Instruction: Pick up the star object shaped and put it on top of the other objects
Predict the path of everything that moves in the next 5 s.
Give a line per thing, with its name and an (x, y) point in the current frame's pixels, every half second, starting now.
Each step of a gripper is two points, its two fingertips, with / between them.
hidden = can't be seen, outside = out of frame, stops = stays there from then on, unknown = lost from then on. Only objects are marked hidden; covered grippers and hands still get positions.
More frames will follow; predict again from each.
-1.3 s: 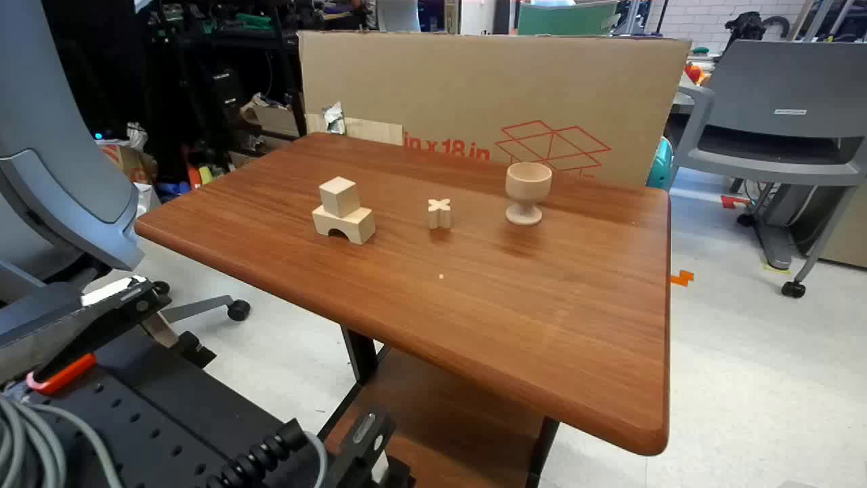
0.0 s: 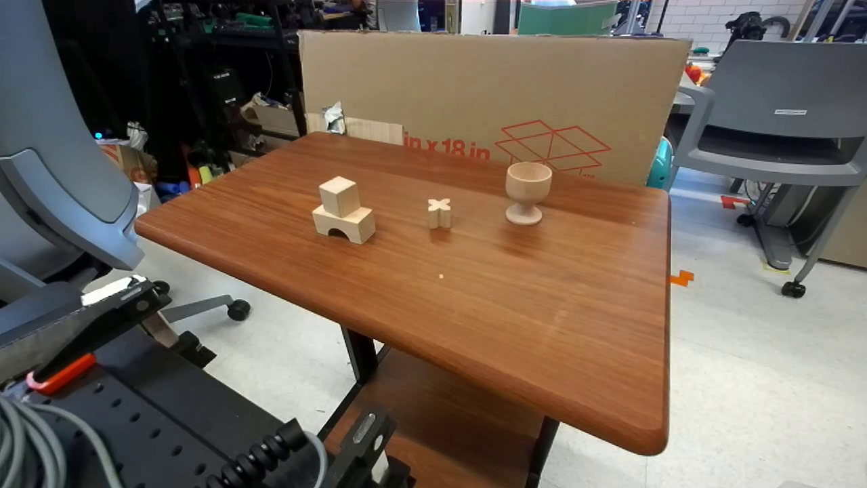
wooden star-shaped block: (439, 213) (439, 213) (439, 213) (439, 213) (439, 213) (439, 213) (439, 213) (449, 213) (434, 206) (382, 176) (346, 154)
gripper: outside outside (439, 82)/(382, 82) (471, 139)/(413, 132) (465, 197)/(405, 187) (484, 204)/(418, 201) (470, 220)/(408, 223) (466, 215)/(440, 218) (460, 219)/(436, 222) (386, 167)/(361, 167) (350, 154)/(329, 151)

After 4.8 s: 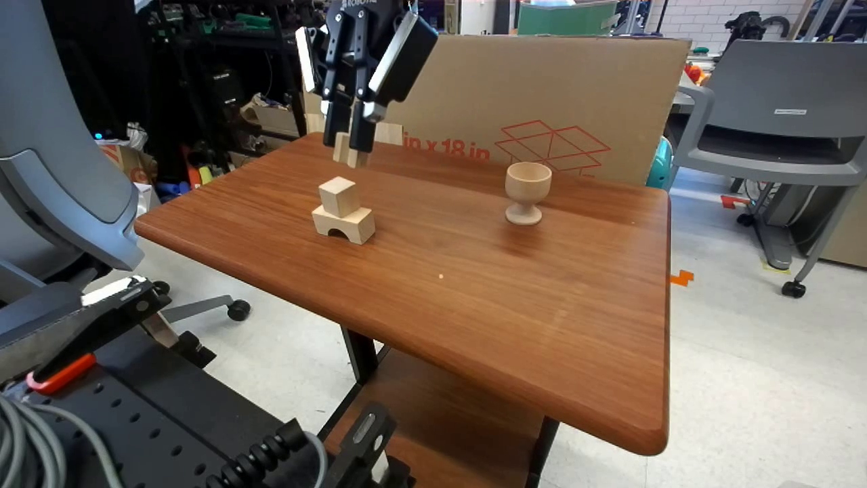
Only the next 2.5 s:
wooden star-shaped block: (349, 150) (340, 159) (330, 167) (330, 172) (335, 175) (339, 178)
gripper: (361, 152)/(339, 149) (333, 166)/(315, 163) (330, 173)/(314, 170) (334, 173)/(320, 171) (345, 183)/(324, 181) (350, 155)/(309, 156)

